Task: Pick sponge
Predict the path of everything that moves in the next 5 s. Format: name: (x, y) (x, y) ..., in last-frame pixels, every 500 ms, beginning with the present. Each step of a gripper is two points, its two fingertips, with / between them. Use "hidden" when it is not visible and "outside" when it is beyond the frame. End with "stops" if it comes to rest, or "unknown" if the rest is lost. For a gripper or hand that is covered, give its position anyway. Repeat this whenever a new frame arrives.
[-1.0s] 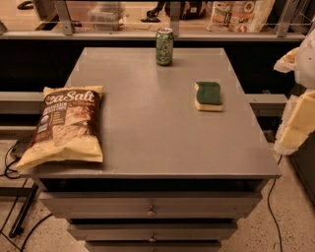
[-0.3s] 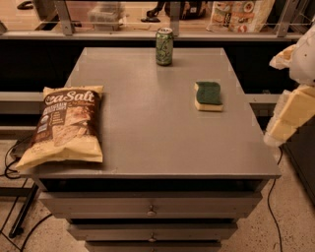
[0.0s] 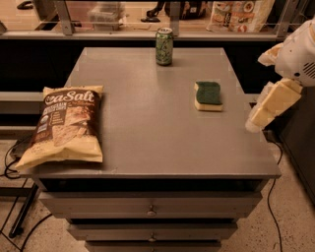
green and yellow sponge: (209, 96) (209, 96) (209, 96) (209, 96) (209, 96) (209, 96) (209, 96) (209, 96) (209, 96) (208, 91) (206, 86)
robot gripper with yellow fingers: (251, 127)/(260, 60) (247, 124)/(258, 59) (237, 115)/(253, 55) (221, 103)/(242, 52) (212, 99)/(234, 53) (206, 100)/(229, 57) (202, 103)/(224, 64) (197, 107)/(219, 74) (193, 111)/(215, 84) (193, 105)/(212, 79) (192, 99)/(210, 75)

